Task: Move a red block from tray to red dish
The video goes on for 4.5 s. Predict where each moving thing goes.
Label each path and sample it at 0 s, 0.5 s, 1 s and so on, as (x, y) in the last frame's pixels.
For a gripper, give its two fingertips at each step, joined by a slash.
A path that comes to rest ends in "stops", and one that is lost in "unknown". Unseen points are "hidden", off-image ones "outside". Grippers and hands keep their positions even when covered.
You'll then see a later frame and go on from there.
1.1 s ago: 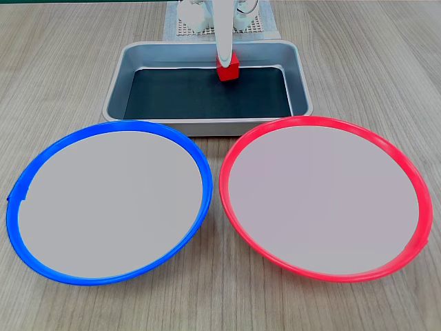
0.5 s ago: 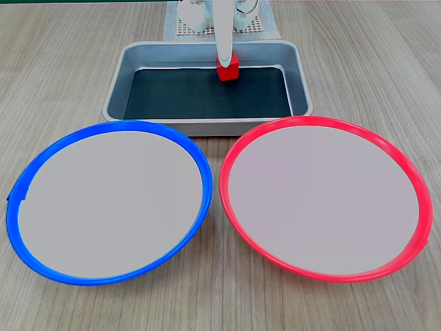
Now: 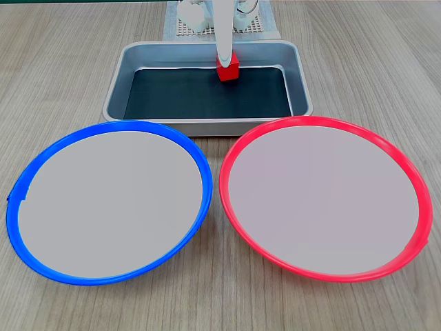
red block: (227, 67) (227, 67) (227, 67) (224, 69) (254, 108) (293, 156) (332, 204) (340, 213) stops
white robot gripper: (225, 64)/(225, 67) outside (203, 59)/(243, 54) (208, 67)/(235, 63) (220, 76)/(239, 73) (234, 85)/(246, 82) (248, 93)/(252, 91) (242, 86)/(244, 86) (230, 76)/(232, 77) (219, 66)/(219, 69)

